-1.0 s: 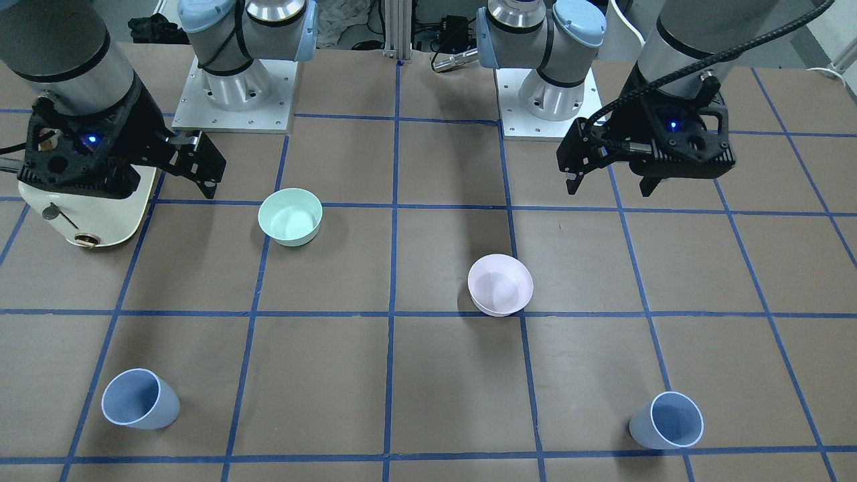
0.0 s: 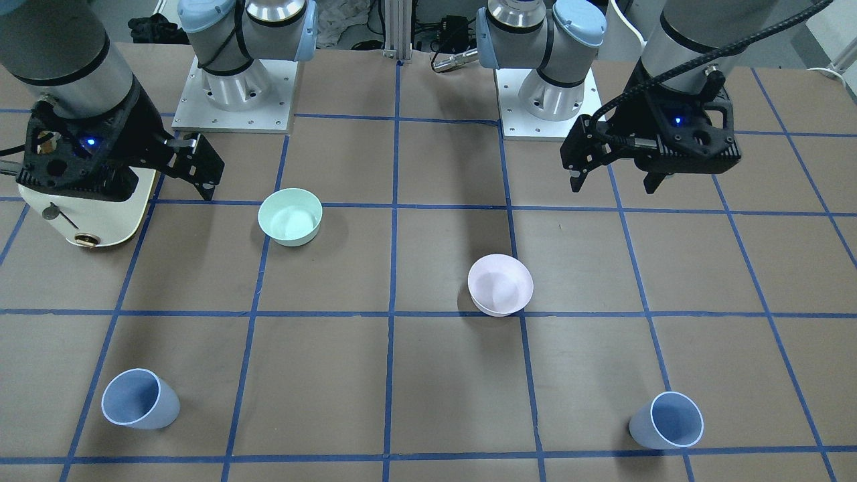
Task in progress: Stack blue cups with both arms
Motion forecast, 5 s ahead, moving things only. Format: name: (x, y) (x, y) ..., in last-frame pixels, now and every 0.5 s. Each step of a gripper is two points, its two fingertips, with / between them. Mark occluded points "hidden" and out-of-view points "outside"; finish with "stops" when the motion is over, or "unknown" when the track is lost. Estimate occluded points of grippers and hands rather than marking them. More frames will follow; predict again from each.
blue cup: (667, 420) (667, 420) (667, 420) (664, 420) (644, 415) (549, 391) (454, 367) (390, 351) (386, 350) stops
blue cup: (139, 399) (139, 399) (139, 399) (139, 399) (139, 399) (139, 399) (139, 399) (139, 400) (139, 402) (139, 404) (193, 385)
robot's left gripper: (643, 191)/(577, 190) (652, 277)/(588, 272) (671, 386)/(612, 381) (668, 406)/(619, 402) (617, 407)/(613, 407) (485, 393)/(482, 392) (376, 348)/(373, 348) (384, 347)/(367, 348) (483, 313)/(419, 312) (560, 210)/(494, 209) (588, 207)/(523, 206)
robot's right gripper: (209, 195)/(139, 188) (208, 199)/(138, 191) (208, 200)/(138, 192) (207, 202)/(137, 194) (204, 206)/(133, 198) (171, 259)/(101, 250) (170, 354)/(104, 345) (182, 400)/(121, 392) (190, 411)/(134, 403) (171, 409)/(156, 407) (167, 396)/(164, 395)

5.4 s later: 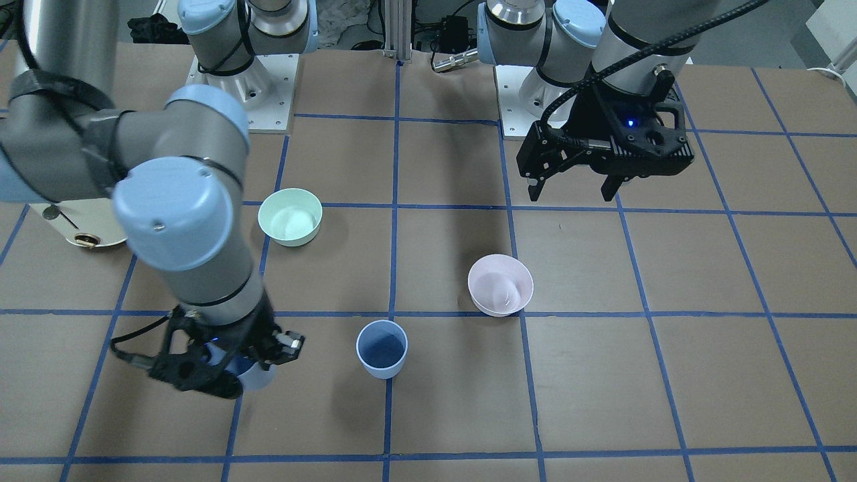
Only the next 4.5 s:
blue cup: (246, 366) (307, 343) (367, 320) (381, 318) (382, 325) (383, 332) (383, 338) stops
robot's right gripper: (264, 364)/(261, 363) (380, 320)/(377, 319) (404, 312)/(401, 311) (407, 317)/(404, 316) (410, 325)/(408, 324) (412, 330)/(406, 328) (403, 329)/(395, 326) (349, 325)/(293, 308) (269, 294)/(200, 279) (219, 244)/(148, 234)

